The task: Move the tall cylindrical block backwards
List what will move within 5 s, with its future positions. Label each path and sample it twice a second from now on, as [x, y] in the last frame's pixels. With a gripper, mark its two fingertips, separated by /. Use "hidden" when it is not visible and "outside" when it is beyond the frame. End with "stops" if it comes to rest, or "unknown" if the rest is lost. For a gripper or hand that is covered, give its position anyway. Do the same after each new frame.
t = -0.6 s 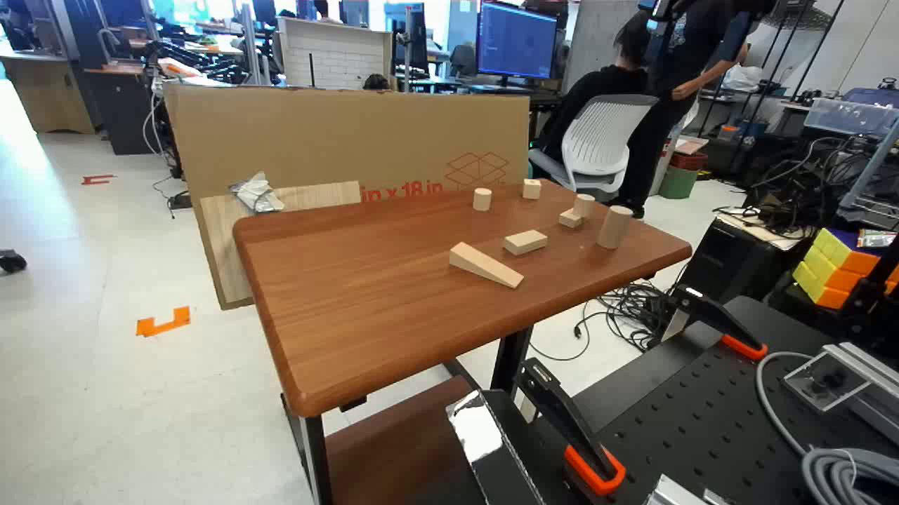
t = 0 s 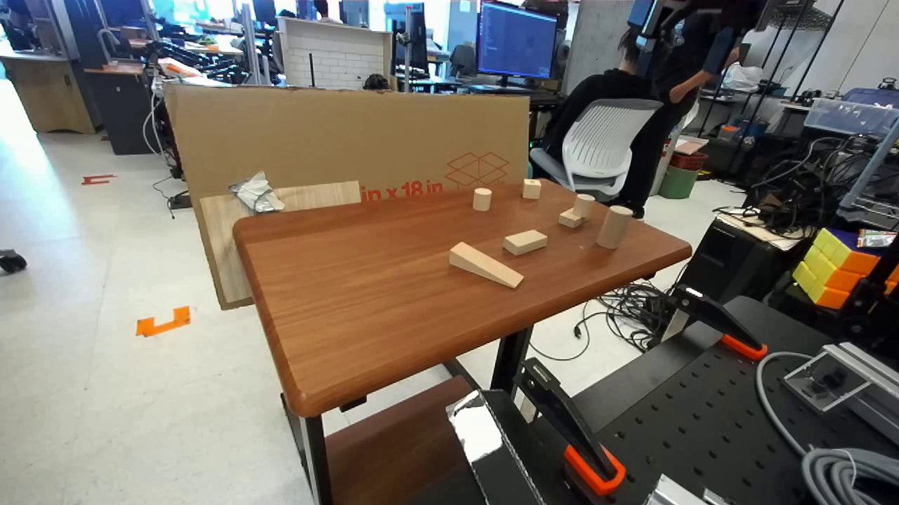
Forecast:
tall wooden cylinder: [614, 227] [614, 227] [614, 227] [614, 227] [614, 227] [608, 225] [579, 213] [537, 191] [505, 191] [475, 196] [473, 196]
gripper: [710, 72]/[647, 77] [663, 157]/[611, 162] [644, 197]/[599, 206] [659, 197]/[617, 207] [660, 214]/[620, 226] [636, 227]/[618, 233] [604, 213]/[591, 217] [557, 181]/[544, 184] [506, 201]/[494, 206] [489, 196]/[477, 202] [493, 205]/[467, 217]

